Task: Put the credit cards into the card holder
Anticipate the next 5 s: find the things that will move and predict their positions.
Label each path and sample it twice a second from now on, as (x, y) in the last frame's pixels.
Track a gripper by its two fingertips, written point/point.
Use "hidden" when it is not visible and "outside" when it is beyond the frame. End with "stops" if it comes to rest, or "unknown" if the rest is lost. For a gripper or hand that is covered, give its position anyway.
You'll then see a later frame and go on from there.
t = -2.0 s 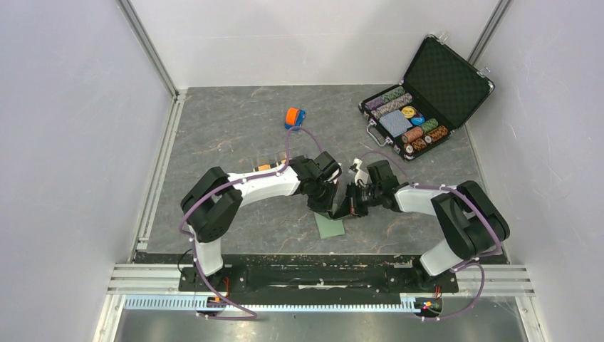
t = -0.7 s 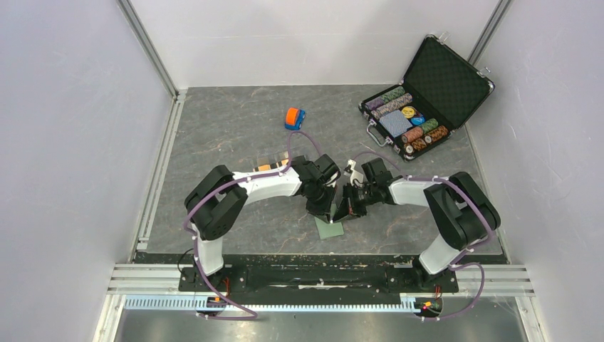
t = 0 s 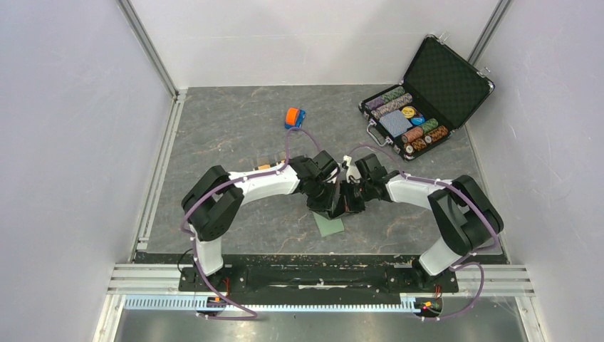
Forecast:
robot's left gripper: (331, 218)/(331, 218) (333, 214)/(333, 214) (328, 215)/(328, 215) (325, 215)/(325, 215) (325, 215)/(325, 215) (324, 216)/(324, 216) (323, 215)/(323, 215) (317, 179)/(338, 178) (270, 148)/(279, 134) (237, 154)/(252, 141) (219, 172)/(242, 167)
robot's right gripper: (333, 216)/(333, 216) (333, 212)/(333, 212) (332, 210)/(332, 210) (330, 209)/(330, 209) (330, 214)/(330, 214) (329, 214)/(329, 214) (329, 214)/(329, 214) (336, 178)/(355, 179) (362, 156)/(383, 162) (377, 159)/(401, 165) (404, 189)/(431, 192)

